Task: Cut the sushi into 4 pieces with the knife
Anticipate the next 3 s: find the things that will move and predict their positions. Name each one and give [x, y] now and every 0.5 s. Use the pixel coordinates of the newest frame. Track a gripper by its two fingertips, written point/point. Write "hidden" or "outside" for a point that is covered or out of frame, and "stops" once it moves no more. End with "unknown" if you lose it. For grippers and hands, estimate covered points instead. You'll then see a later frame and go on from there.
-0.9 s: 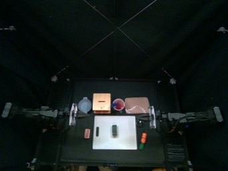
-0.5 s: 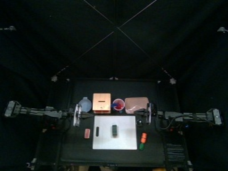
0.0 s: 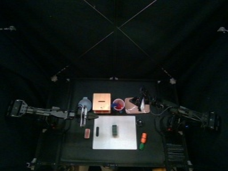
right gripper: [129, 102]/[130, 99] [124, 102]/[123, 99] [119, 103]/[117, 100] [117, 106]/[113, 103] [116, 108]/[113, 104] stops

